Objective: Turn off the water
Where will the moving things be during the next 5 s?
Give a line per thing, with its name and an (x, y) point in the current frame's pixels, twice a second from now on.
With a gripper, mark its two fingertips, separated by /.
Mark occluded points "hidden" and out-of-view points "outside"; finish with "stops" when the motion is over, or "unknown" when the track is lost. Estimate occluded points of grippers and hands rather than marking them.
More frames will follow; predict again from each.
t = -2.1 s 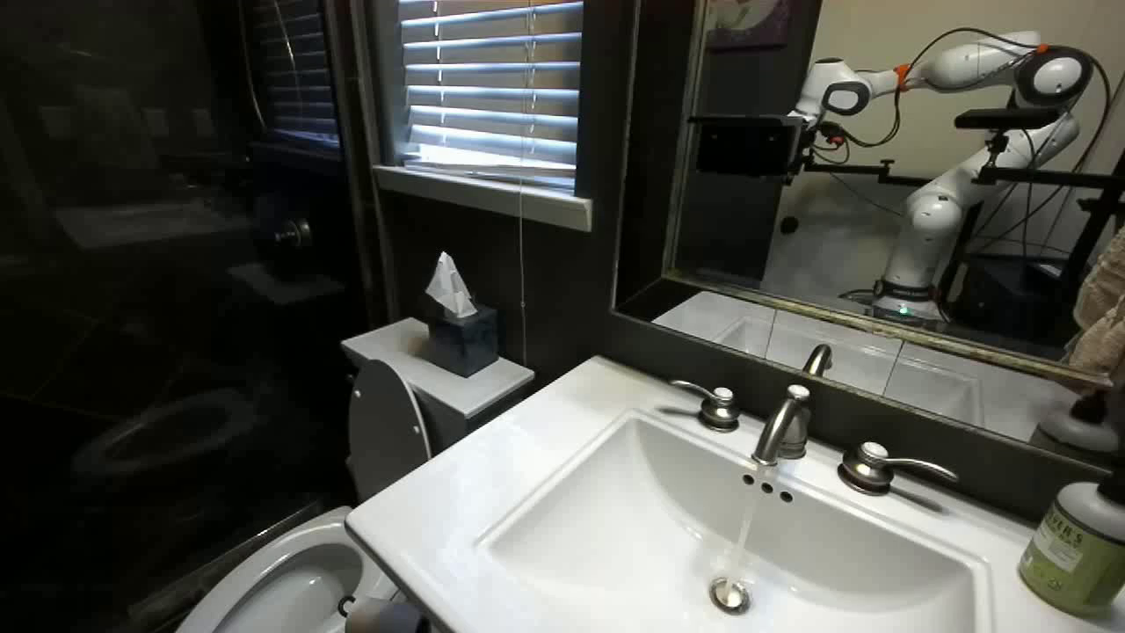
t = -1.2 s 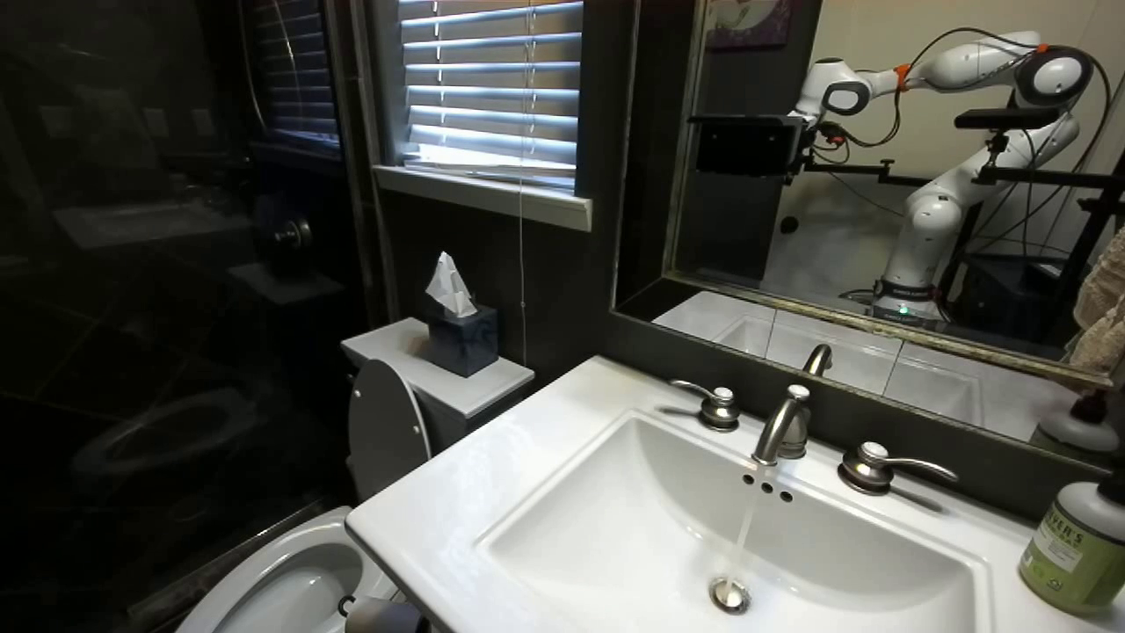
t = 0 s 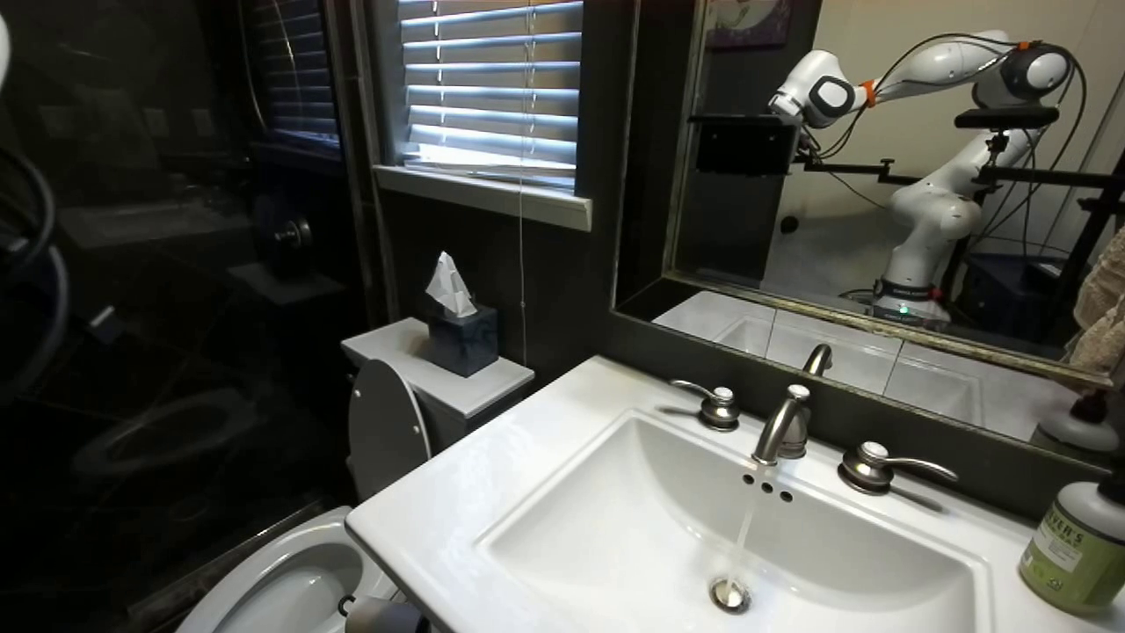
gripper: (117, 328)/(16, 291) (285, 303)/(233, 267) (439, 268)/(405, 233) (500, 304)/(480, 267) (499, 310)/(481, 273) (504, 319)/(492, 280) (541, 327)/(534, 288) (600, 342)/(594, 304) (633, 366)/(626, 330) (670, 371)/(662, 336) (683, 376)/(672, 343)

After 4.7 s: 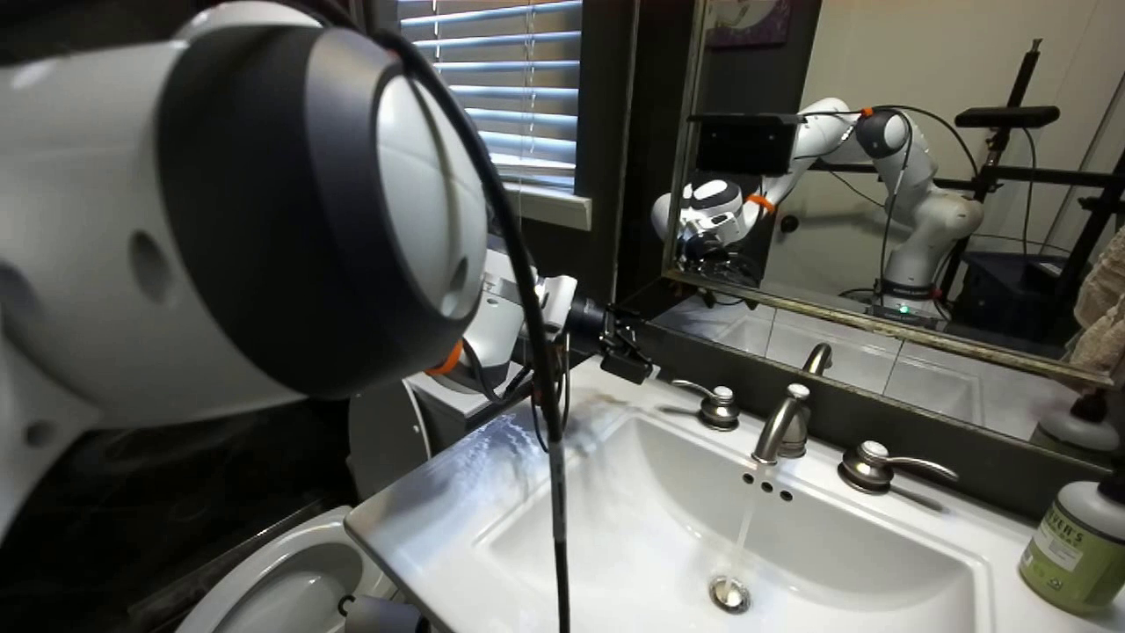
gripper: (673, 372)/(664, 337) (690, 379)/(676, 347) (686, 381)/(672, 349) (685, 391)/(666, 361) (687, 391)/(665, 364) (684, 383)/(672, 369) (683, 381)/(673, 370) (672, 382)/(648, 356) (679, 375)/(651, 349) stops

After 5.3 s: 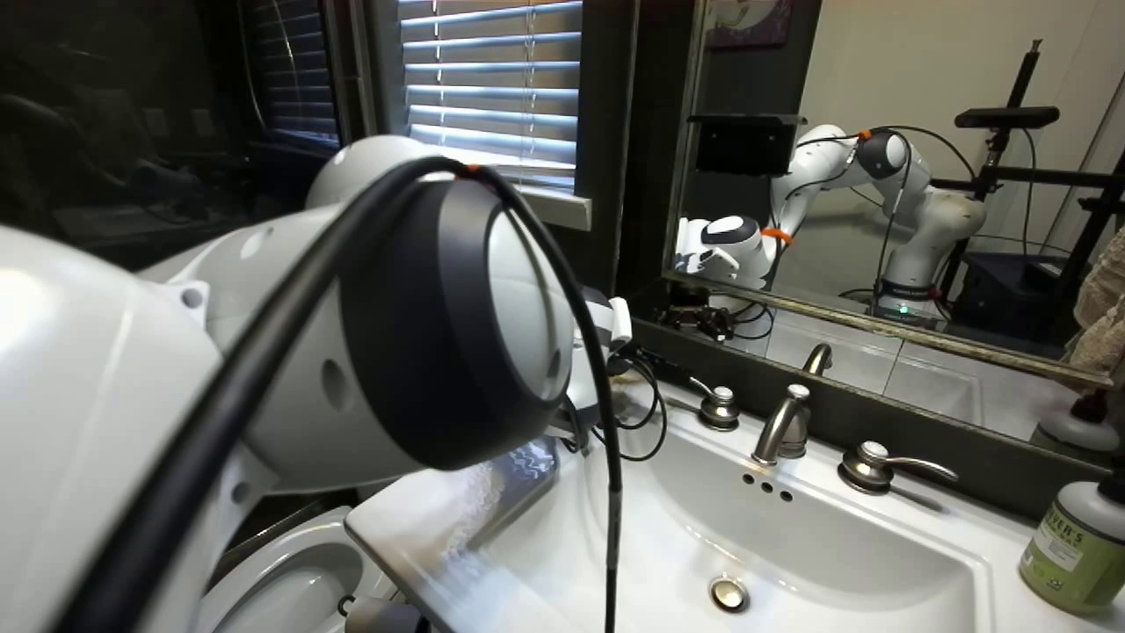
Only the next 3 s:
gripper: (687, 375)/(654, 358) (695, 379)/(659, 363) (683, 373)/(649, 357) (670, 372)/(640, 357) (645, 377)/(617, 369) (607, 403)/(578, 397) (587, 415)/(550, 426)

